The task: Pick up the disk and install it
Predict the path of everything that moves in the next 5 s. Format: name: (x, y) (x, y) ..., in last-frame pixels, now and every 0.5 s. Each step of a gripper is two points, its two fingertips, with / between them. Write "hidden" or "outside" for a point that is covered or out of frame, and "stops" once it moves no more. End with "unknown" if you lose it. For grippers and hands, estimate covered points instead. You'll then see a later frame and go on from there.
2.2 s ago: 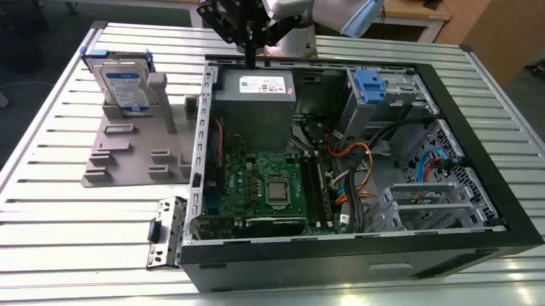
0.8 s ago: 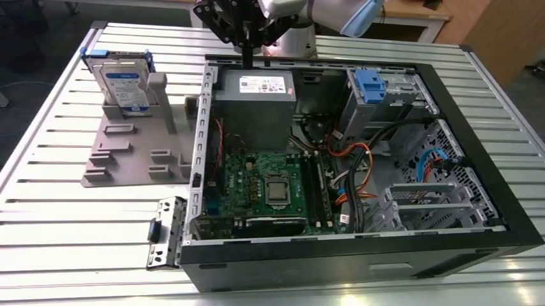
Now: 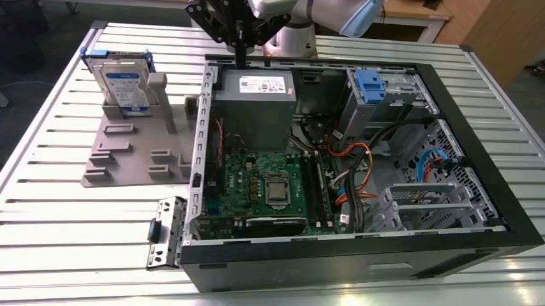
gripper: (243, 65)/(243, 65) (240, 65)/(240, 65) (236, 65)/(236, 65) (233, 65)/(233, 65) (229, 65)/(229, 65) (226, 65)/(226, 65) (223, 64)/(222, 64) (219, 64)/(219, 64) (213, 64)/(212, 64) (206, 64)/(206, 64) (199, 64)/(199, 64)

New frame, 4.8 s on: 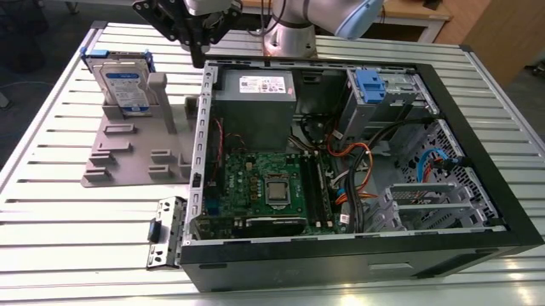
gripper: (202, 64)/(202, 64) (194, 64)/(194, 64) (185, 64)/(184, 64) (179, 64)/(178, 64) (172, 64)/(172, 64) (167, 64)/(166, 64) (162, 64)/(161, 64) (157, 64)/(157, 64) (152, 64)/(152, 64) (148, 64)/(148, 64) (143, 64)/(143, 64)

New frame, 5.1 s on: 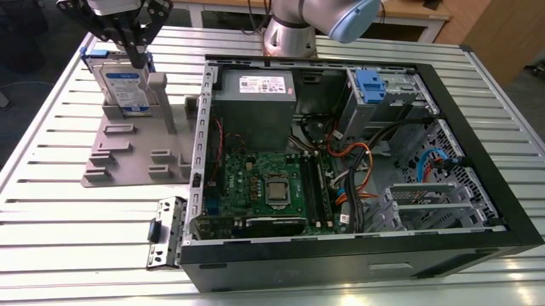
gripper: (142, 64)/(142, 64) (137, 64)/(137, 64) (132, 65)/(132, 65) (128, 66)/(128, 66) (124, 68)/(124, 68) (118, 69)/(118, 69) (113, 71)/(113, 71) (108, 72)/(107, 72) (102, 74)/(102, 74) stops

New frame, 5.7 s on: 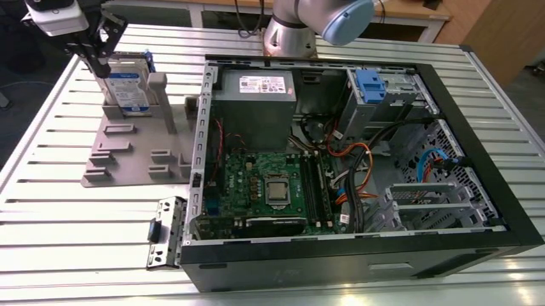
gripper: (106, 74)/(106, 74) (109, 77)/(109, 77) (112, 79)/(112, 79) (115, 80)/(114, 80) (117, 76)/(116, 76) stops

